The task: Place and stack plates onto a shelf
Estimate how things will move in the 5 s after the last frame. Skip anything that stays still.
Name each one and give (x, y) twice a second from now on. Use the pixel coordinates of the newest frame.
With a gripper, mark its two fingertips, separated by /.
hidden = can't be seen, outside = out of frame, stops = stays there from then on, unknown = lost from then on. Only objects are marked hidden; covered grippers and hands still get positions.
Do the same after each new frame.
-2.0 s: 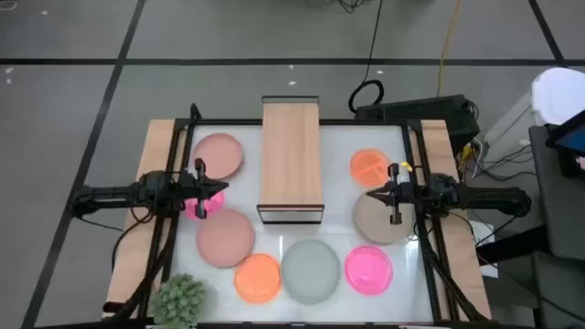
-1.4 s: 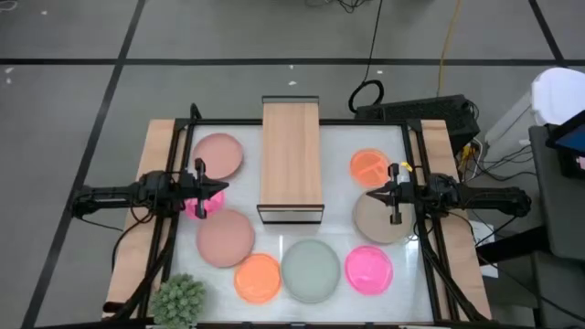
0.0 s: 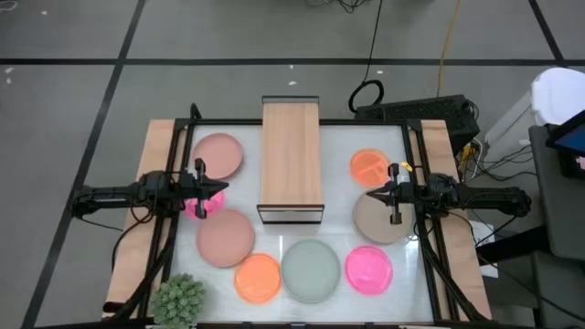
robot's right gripper: (367, 194)/(367, 194) (367, 194)/(367, 194) (367, 194)/(367, 194) (367, 193)/(367, 193) (368, 191)/(368, 191) (374, 181)/(374, 181) (379, 167)/(379, 167) (377, 164)/(377, 164) (379, 192)/(379, 192) (381, 219)/(381, 219) (387, 236)/(386, 232)

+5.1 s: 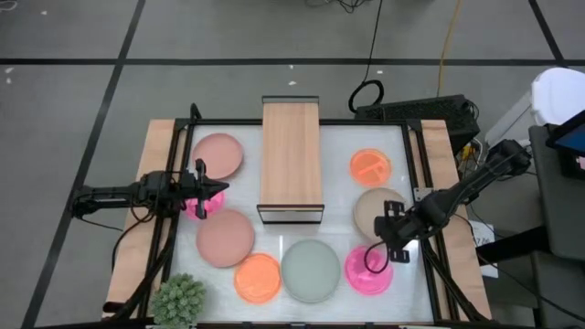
beige plate: (383, 216) (383, 216) (380, 216) (374, 213) (366, 202) (354, 184) (333, 151) (310, 117) (297, 112) (291, 116) (286, 117)
robot's left gripper: (229, 186)/(229, 186) (229, 186)/(229, 186) (229, 186)/(229, 186) (229, 186)/(229, 186) (227, 181)/(227, 181) (231, 183)/(231, 183) (240, 179)/(240, 179) (248, 179)/(248, 179) (248, 176)/(248, 176) stops
robot's right gripper: (383, 240)/(383, 235) (380, 248)/(379, 241) (381, 243)/(381, 243) (377, 242)/(377, 242) (375, 229)/(375, 228) (362, 213)/(362, 213) (341, 181)/(341, 181) (319, 146)/(319, 146) (309, 134)/(309, 134) (305, 143)/(305, 143) (302, 143)/(302, 143)

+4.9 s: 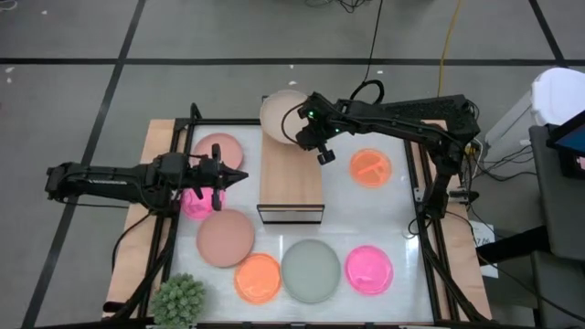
beige plate: (287, 116) (282, 121) (280, 123) (279, 124) (283, 123) (303, 116) (329, 119) (366, 137) (374, 142) stops
orange divided plate: (370, 168) (370, 168) (370, 168) (370, 168) (370, 168) (370, 168) (370, 168) (381, 174) (384, 178) stops
robot's right gripper: (302, 142)/(302, 142) (302, 141)/(301, 139) (305, 150)/(303, 143) (299, 148)/(298, 140) (298, 149)/(297, 142) (300, 143)/(300, 142) (308, 135)/(308, 135) (337, 153)/(339, 144) (357, 166)/(360, 157) (359, 164)/(361, 156) (361, 161)/(362, 158)

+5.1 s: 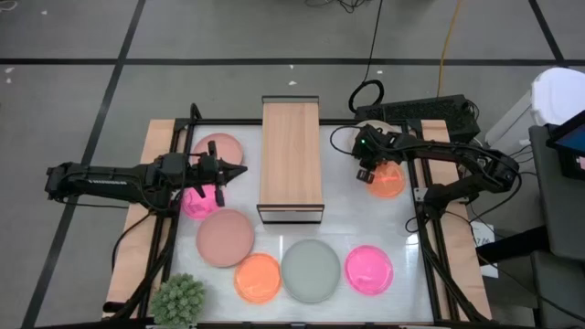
beige plate: (374, 143) (374, 143) (373, 137) (364, 126) (341, 110) (306, 107) (291, 111) (286, 119) stops
robot's right gripper: (361, 161)/(362, 158) (363, 161)/(364, 158) (365, 157)/(365, 156) (361, 152)/(361, 151) (341, 142)/(341, 142) (313, 138)/(313, 138) (303, 140)/(303, 140) (299, 145)/(299, 145) (298, 146)/(298, 146) (297, 147)/(297, 145) (299, 146)/(298, 141)

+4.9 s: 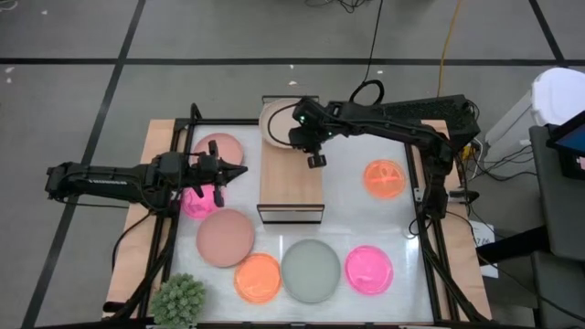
robot's left gripper: (248, 169)/(248, 169) (248, 169)/(248, 169) (246, 171)/(246, 171) (232, 170)/(232, 170) (226, 183)/(227, 183) (224, 185)/(225, 188) (227, 192)/(225, 195) (224, 195)/(219, 198) stops
robot's right gripper: (299, 146)/(298, 143) (311, 161)/(310, 153) (342, 176)/(343, 170) (352, 179)/(353, 173) stops

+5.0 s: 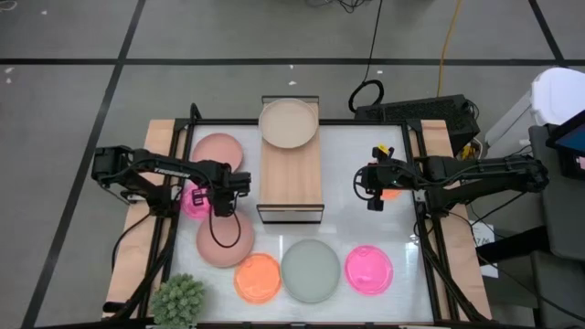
bright pink divided plate: (202, 199) (202, 199) (202, 199) (202, 200) (203, 202) (207, 194) (216, 179) (225, 164) (234, 137) (244, 137) (257, 149)
robot's left gripper: (225, 199)/(220, 199) (226, 198)/(221, 199) (226, 198)/(221, 199) (225, 199)/(222, 199) (224, 197)/(223, 197) (227, 186)/(226, 187) (226, 166)/(226, 167) (223, 147)/(223, 147) (214, 119)/(214, 119) (219, 126)/(219, 126) (236, 147)/(236, 147)

